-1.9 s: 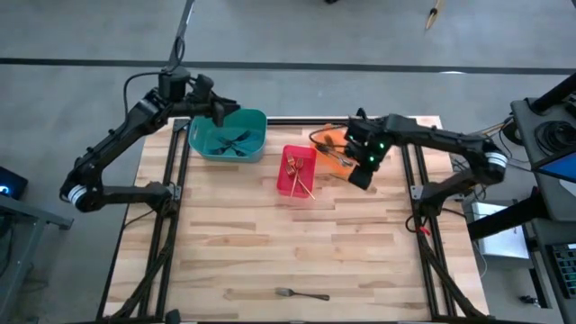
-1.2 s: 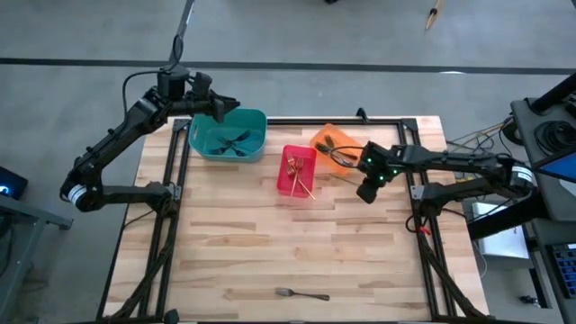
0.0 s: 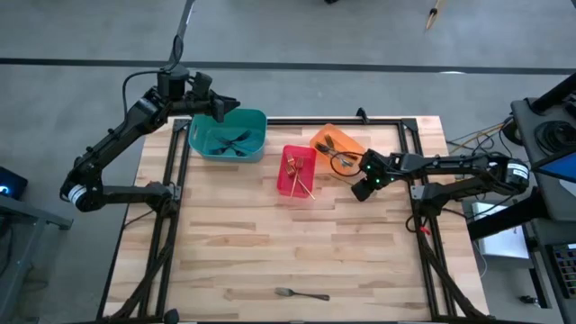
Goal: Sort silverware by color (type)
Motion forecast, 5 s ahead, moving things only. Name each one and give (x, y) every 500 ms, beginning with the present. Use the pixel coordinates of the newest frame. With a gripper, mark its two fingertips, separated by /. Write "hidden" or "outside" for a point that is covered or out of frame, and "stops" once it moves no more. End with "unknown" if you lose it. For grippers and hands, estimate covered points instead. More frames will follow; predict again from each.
gold fork: (353, 184) (353, 184) (353, 184) (355, 189) (355, 190) (350, 192) (342, 201) (326, 182) (314, 160) (306, 146) (301, 137)
robot's left gripper: (236, 101)/(239, 103) (236, 101)/(239, 103) (236, 101)/(239, 103) (236, 101)/(239, 103) (236, 96)/(239, 98) (237, 93)/(240, 95) (243, 93)/(246, 97) (258, 98)/(260, 104) (268, 106)/(268, 114) (278, 126)/(278, 134) (283, 132)/(285, 139)
robot's right gripper: (359, 188)/(362, 186) (354, 197)/(358, 194) (353, 191)/(358, 188) (359, 198)/(364, 195) (360, 197)/(362, 195) (355, 197)/(355, 197) (351, 204)/(351, 204) (340, 199)/(340, 198) (313, 161)/(313, 161) (305, 142)/(305, 142) (305, 138)/(305, 138)

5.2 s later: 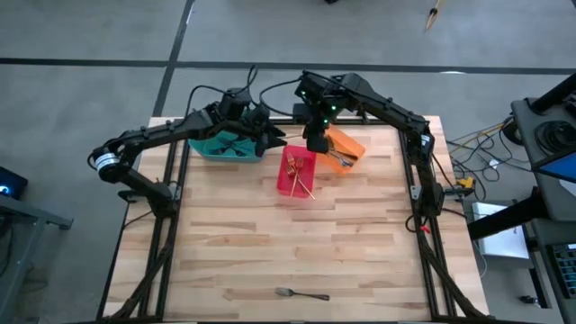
gold fork: (300, 136) (299, 135) (298, 131) (288, 114) (278, 96) (260, 76) (256, 78) (249, 93) (237, 108) (224, 112) (224, 107)
robot's left gripper: (285, 136)/(286, 143) (285, 137)/(286, 142) (284, 138)/(284, 138) (280, 125)/(280, 125) (266, 107)/(266, 107) (247, 94)/(247, 94) (250, 98)/(250, 98) (233, 107)/(233, 107) (227, 122)/(227, 122) (222, 127)/(222, 127) (215, 124)/(215, 124)
robot's right gripper: (304, 136)/(304, 136) (304, 136)/(304, 136) (301, 134)/(302, 133) (293, 117)/(294, 111) (288, 79)/(292, 67) (293, 80)/(295, 69) (263, 91)/(262, 81) (262, 92)/(261, 82) (251, 101)/(251, 93) (247, 105)/(247, 98) (247, 104)/(247, 96)

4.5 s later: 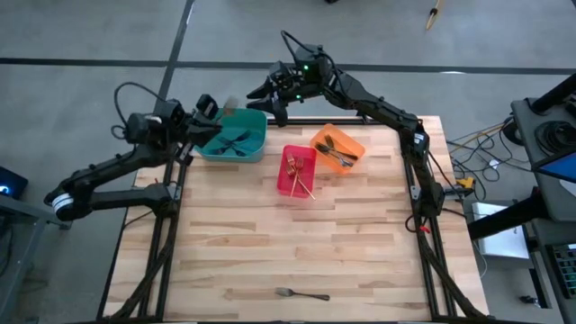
gold fork: (224, 112) (224, 107) (224, 103) (223, 99) (236, 89) (248, 79) (242, 94) (238, 101) (240, 101) (246, 100) (249, 100)
robot's left gripper: (222, 127)/(222, 127) (215, 124)/(215, 124) (217, 119)/(217, 119) (223, 119)/(223, 119) (226, 116)/(226, 116) (236, 100)/(236, 100) (224, 106)/(224, 106) (225, 110)/(225, 110) (232, 113)/(232, 113) (235, 108)/(235, 108) (237, 110)/(237, 110)
robot's right gripper: (247, 105)/(247, 98) (247, 104)/(247, 96) (247, 104)/(248, 97) (247, 104)/(247, 98) (247, 104)/(247, 98) (266, 90)/(268, 84) (270, 89)/(273, 84) (265, 94)/(270, 96) (255, 90)/(262, 92) (252, 95)/(260, 98) (252, 94)/(258, 96)

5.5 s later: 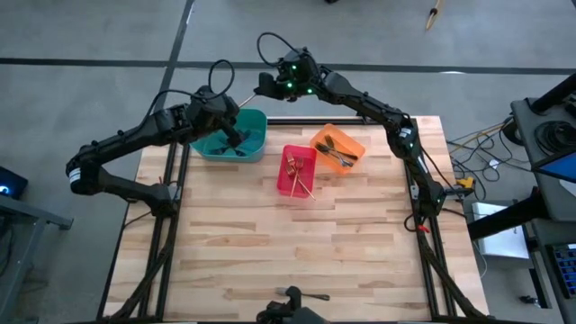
gold fork: (249, 99) (246, 112) (234, 160) (228, 189) (228, 189) (228, 189) (228, 189) (228, 191) (229, 199) (230, 201) (232, 203)
robot's left gripper: (239, 111)/(239, 111) (238, 108)/(242, 114) (229, 101)/(236, 109) (226, 141)/(231, 148) (221, 189)/(225, 193) (224, 184)/(227, 189) (222, 188)/(226, 192) (225, 190)/(229, 194) (232, 209)/(234, 214) (238, 204)/(242, 208) (236, 200)/(240, 203)
robot's right gripper: (255, 93)/(256, 93) (251, 89)/(252, 89) (257, 80)/(257, 80) (271, 95)/(272, 94) (274, 98)/(275, 97) (273, 92)/(273, 91) (271, 81)/(271, 81) (271, 81)/(271, 81) (271, 82)/(271, 81) (274, 81)/(274, 80) (283, 91)/(283, 90)

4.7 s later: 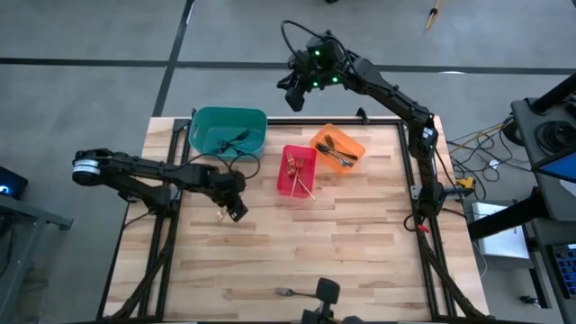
gold fork: (230, 202) (233, 204) (236, 205) (241, 210) (242, 211) (242, 211) (242, 211) (242, 211) (242, 211) (243, 212) (244, 215)
robot's left gripper: (238, 204)/(241, 208) (235, 198)/(240, 203) (231, 201)/(235, 208) (236, 212)/(237, 217) (243, 207)/(244, 211) (232, 215)/(234, 219) (214, 234)/(215, 239) (218, 231)/(219, 235) (223, 219)/(226, 223) (219, 215)/(223, 218) (224, 212)/(228, 215)
robot's right gripper: (278, 85)/(278, 84) (282, 90)/(282, 89) (272, 94)/(272, 93) (274, 101)/(274, 101) (293, 137)/(294, 136) (272, 169)/(273, 168) (257, 187)/(257, 186) (246, 190)/(246, 189) (243, 196)/(243, 195) (245, 201)/(245, 200) (249, 209)/(250, 208)

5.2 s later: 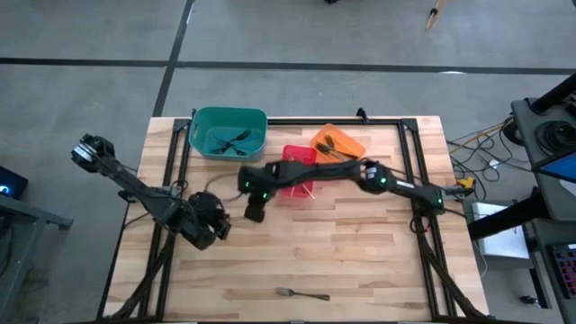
robot's left gripper: (225, 212)/(228, 215) (238, 216)/(242, 215) (264, 215)/(269, 213) (254, 210)/(261, 208) (251, 219)/(260, 217) (238, 228)/(246, 233) (251, 233)/(260, 236) (246, 237)/(252, 246) (243, 210)/(244, 217) (238, 212)/(239, 219) (240, 211)/(239, 218)
robot's right gripper: (250, 203)/(250, 202) (291, 138)/(291, 137) (314, 91)/(314, 90) (315, 93)/(315, 92) (317, 98)/(318, 97) (320, 104)/(320, 104) (319, 104)/(319, 103) (316, 101)/(317, 100) (320, 104)/(320, 104) (321, 101)/(321, 100) (322, 97)/(322, 97)

